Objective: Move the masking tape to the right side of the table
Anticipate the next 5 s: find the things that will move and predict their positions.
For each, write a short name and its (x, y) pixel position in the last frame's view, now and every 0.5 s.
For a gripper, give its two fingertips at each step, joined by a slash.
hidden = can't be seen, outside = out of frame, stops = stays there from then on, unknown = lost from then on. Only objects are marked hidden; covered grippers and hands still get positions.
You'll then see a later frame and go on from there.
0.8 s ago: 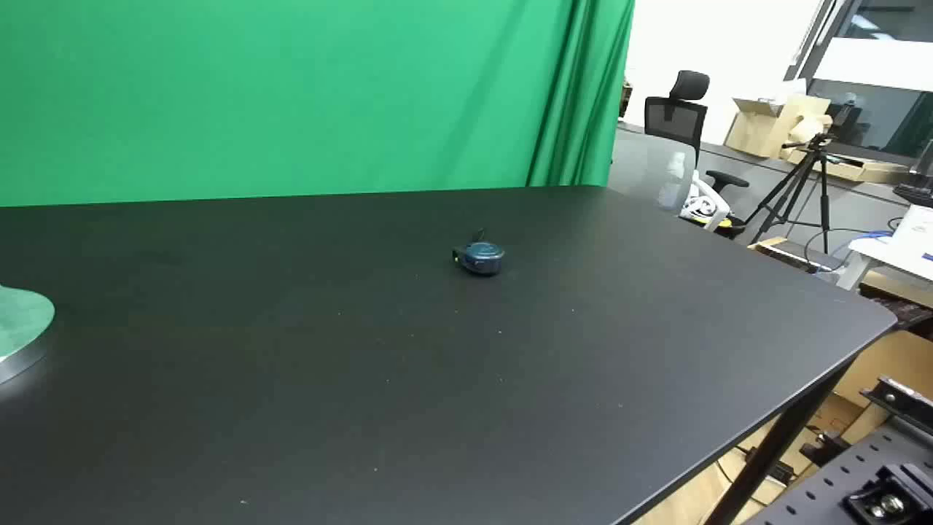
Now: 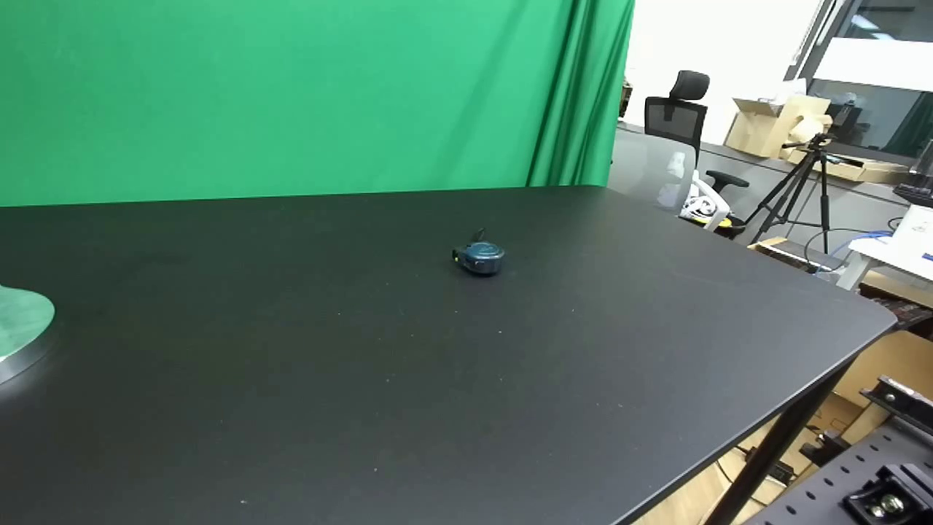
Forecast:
black two-finger gripper: outside outside (529, 60)/(583, 66) (508, 116)/(560, 114) (495, 150)/(546, 143) (493, 173)/(543, 167) (489, 222)/(535, 213) (476, 250)/(520, 238) (466, 263)/(510, 249) (466, 264)/(504, 251) (469, 261)/(499, 251)

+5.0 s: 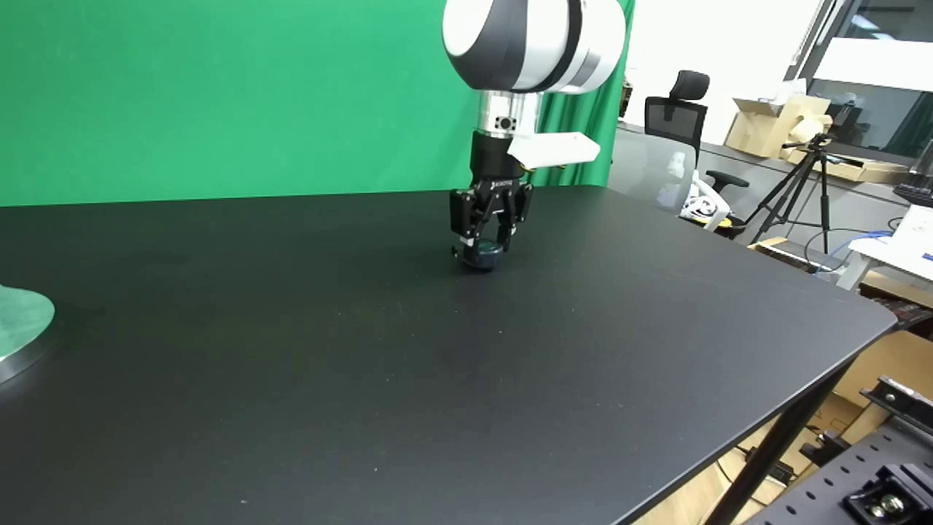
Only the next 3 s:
blue tape measure: (480, 254) (509, 251) (539, 248) (568, 246) (572, 253) stops
black two-finger gripper: (469, 261)/(499, 251) (500, 258)/(529, 248) (530, 255)/(559, 246) (559, 253)/(588, 244) (561, 259)/(595, 252) (556, 258)/(597, 249) (550, 254)/(598, 242)

